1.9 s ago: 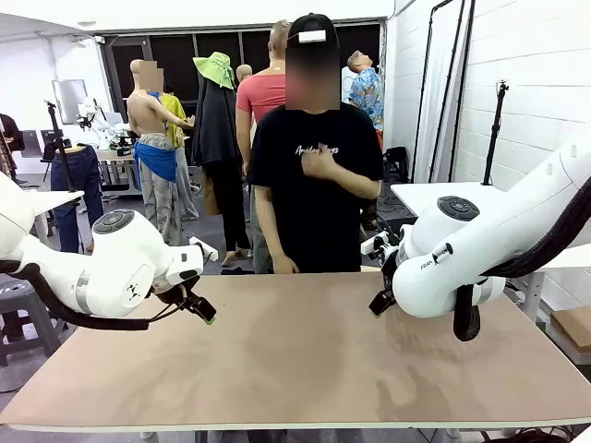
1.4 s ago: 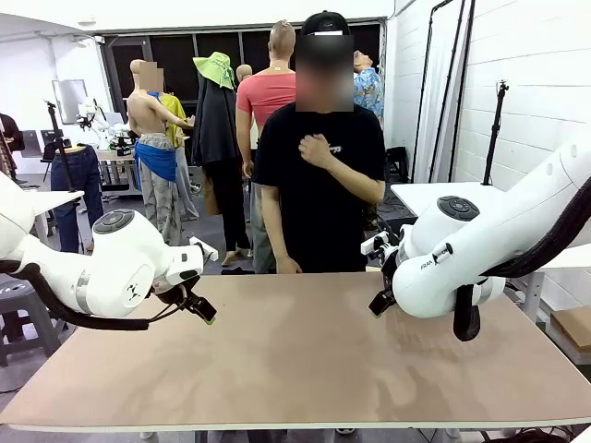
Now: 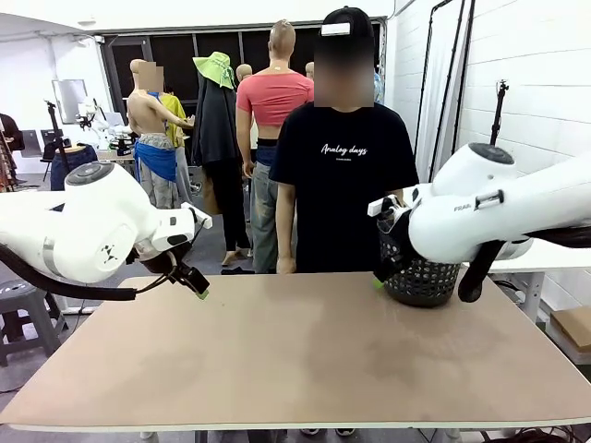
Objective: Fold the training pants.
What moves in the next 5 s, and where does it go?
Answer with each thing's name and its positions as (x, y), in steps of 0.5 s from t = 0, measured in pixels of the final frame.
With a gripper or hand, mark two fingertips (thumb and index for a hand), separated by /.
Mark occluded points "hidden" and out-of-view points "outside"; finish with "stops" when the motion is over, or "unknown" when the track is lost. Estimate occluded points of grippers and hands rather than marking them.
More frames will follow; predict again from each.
grey training pants: (423, 262) (423, 260) (423, 260) (423, 260) (423, 260) (423, 260) (422, 263) (424, 257) (414, 193) (357, 137) (279, 115)
hand on the left: (294, 272)/(289, 282) (287, 271)/(283, 281) (296, 270)/(291, 279) (304, 268)/(299, 277) (335, 227)/(332, 235) (389, 218)/(394, 228) (417, 245)/(426, 253) (423, 234)/(431, 240) (399, 130)/(402, 142) (319, 44)/(319, 57) (226, 12)/(225, 21)
hand on the right: (389, 268)/(392, 278) (380, 265)/(384, 276) (380, 264)/(384, 275) (380, 263)/(383, 274) (382, 260)/(385, 271) (384, 250)/(389, 261) (384, 238)/(390, 248) (384, 232)/(390, 242) (383, 231)/(388, 241) (371, 229)/(374, 240) (353, 218)/(355, 231)
robot's left gripper: (204, 296)/(177, 281) (202, 276)/(174, 261) (205, 242)/(176, 227) stops
robot's right gripper: (403, 269)/(377, 284) (416, 238)/(391, 255) (419, 225)/(393, 241) stops

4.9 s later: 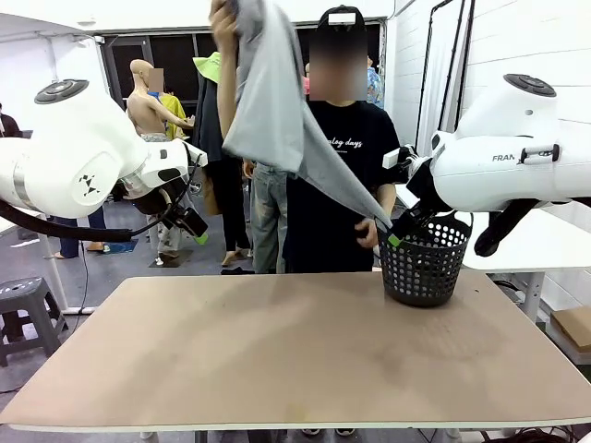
grey training pants: (289, 113) (241, 123) (251, 150) (300, 186) (323, 203) (329, 206) (326, 213) (326, 219) (320, 222) (315, 245) (311, 281)
hand on the left: (235, 8)/(235, 18) (190, 27)/(188, 33) (213, 60)/(211, 62) (279, 102)/(282, 101) (309, 136)/(313, 135) (314, 165)/(317, 167) (319, 146)/(321, 152) (321, 144)/(324, 153) (316, 148)/(319, 154) (301, 170)/(304, 176) (282, 204)/(284, 212)
hand on the right: (356, 227)/(357, 240) (343, 181)/(345, 194) (333, 149)/(331, 163) (325, 128)/(315, 140) (328, 118)/(317, 125) (339, 117)/(331, 115) (346, 130)/(337, 136) (315, 152)/(308, 161) (325, 180)/(322, 190) (340, 203)/(337, 214) (349, 222)/(344, 234)

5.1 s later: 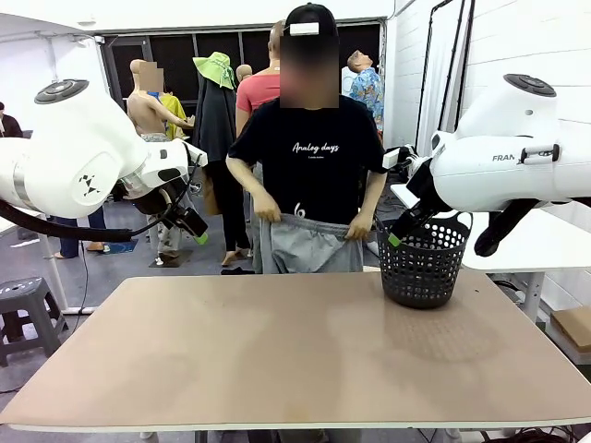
grey training pants: (310, 288) (307, 243) (304, 198) (304, 128) (308, 148) (318, 169) (325, 188) (324, 191) (320, 190) (305, 183) (301, 177)
hand on the left: (278, 210)/(280, 220) (258, 153)/(261, 165) (238, 95)/(243, 110) (233, 19)/(232, 32) (223, 27)/(222, 43) (263, 53)/(262, 63) (295, 79)/(294, 85) (294, 101)/(296, 111) (291, 106)/(296, 121) (287, 76)/(282, 92) (299, 68)/(298, 80)
hand on the right: (351, 226)/(345, 238) (356, 161)/(350, 174) (361, 95)/(354, 109) (366, 8)/(357, 19) (367, 12)/(358, 42) (349, 53)/(340, 73) (331, 87)/(321, 98) (324, 91)/(313, 100) (331, 90)/(319, 99) (337, 89)/(326, 101) (334, 133)/(326, 146)

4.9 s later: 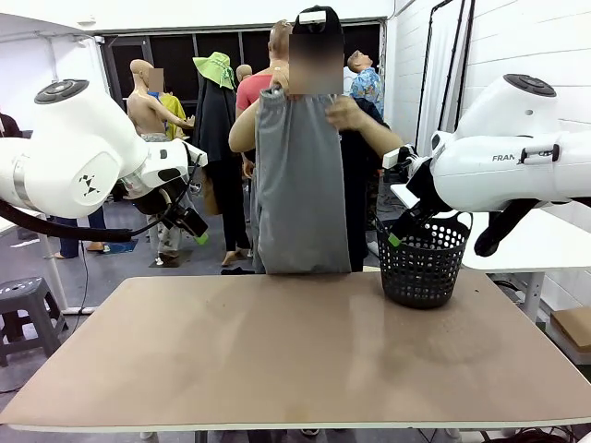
grey training pants: (301, 185) (294, 161) (288, 154) (292, 163) (302, 178) (310, 189) (305, 191) (296, 189) (290, 189) (293, 194) (297, 208)
hand on the left: (292, 80)/(287, 91) (301, 37)/(302, 51) (292, 23)/(293, 37) (296, 40)/(297, 55) (302, 72)/(303, 88) (294, 102)/(293, 119) (302, 106)/(302, 123) (302, 99)/(300, 115) (295, 99)/(292, 114) (304, 109)/(294, 129) (327, 132)/(295, 156)
hand on the right: (332, 100)/(325, 112) (335, 206)/(327, 220) (335, 238)/(329, 254) (339, 182)/(334, 194) (342, 100)/(337, 106) (330, 95)/(320, 104) (325, 102)/(314, 111) (344, 124)/(338, 133) (358, 237)/(362, 251) (376, 244)/(380, 256) (386, 244)/(389, 256)

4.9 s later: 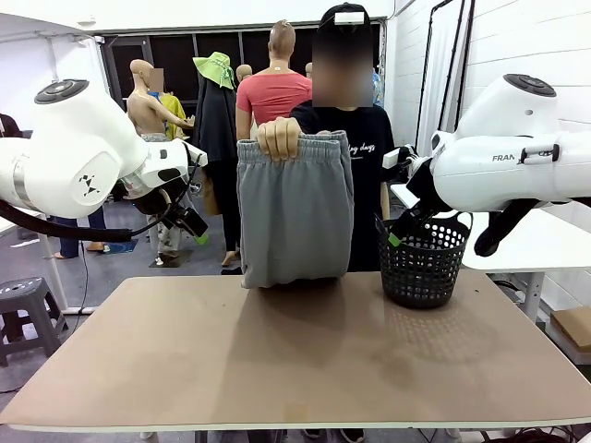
grey training pants: (295, 209) (300, 208) (302, 211) (300, 213) (301, 214) (303, 214) stops
hand on the left: (325, 134)/(293, 157) (331, 133)/(300, 158) (334, 138)/(304, 163) (331, 144)/(302, 168) (327, 149)/(306, 168) (328, 149)/(309, 167) (329, 153)/(310, 169) (330, 155)/(311, 170) (331, 157)/(312, 172) stops
robot's left gripper: (203, 240)/(174, 226) (203, 240)/(174, 226) (203, 240)/(174, 226) (184, 249)/(165, 224) (182, 250)/(176, 220) (183, 248)/(178, 218) (205, 244)/(203, 213) (221, 258)/(221, 228) (223, 259)/(224, 228) (229, 263)/(232, 233) (241, 247)/(243, 217)
robot's right gripper: (419, 226)/(393, 242) (419, 226)/(393, 242) (419, 226)/(393, 242) (416, 226)/(404, 251) (413, 222)/(411, 252) (411, 224)/(410, 253) (385, 232)/(387, 259) (378, 221)/(378, 249) (380, 222)/(379, 249) (375, 220)/(373, 247) (369, 217)/(367, 243)

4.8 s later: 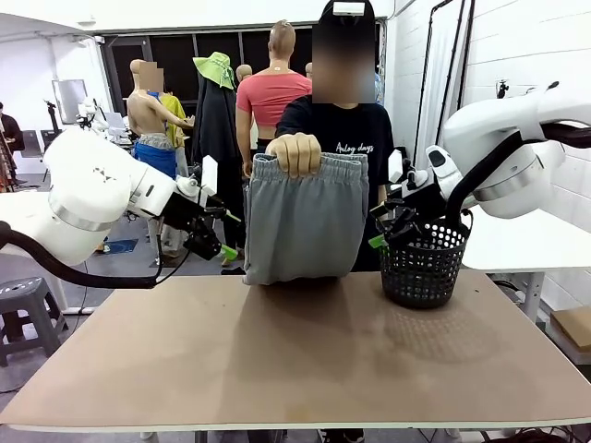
robot's left gripper: (236, 255)/(240, 225) (253, 245)/(255, 214) (261, 241)/(261, 211) (269, 224)/(267, 197) (274, 215)/(270, 190) (279, 217)/(275, 194) (285, 209)/(281, 191) (288, 210)/(284, 193) (294, 195)/(292, 187) (292, 193)/(292, 192) (292, 197)/(292, 197)
robot's right gripper: (372, 217)/(370, 243) (365, 218)/(365, 244) (353, 215)/(353, 241) (347, 208)/(348, 235) (345, 202)/(348, 226) (339, 192)/(343, 214) (331, 195)/(336, 212) (327, 195)/(332, 209) (326, 197)/(329, 202) (328, 198)/(329, 199) (328, 203)/(329, 204)

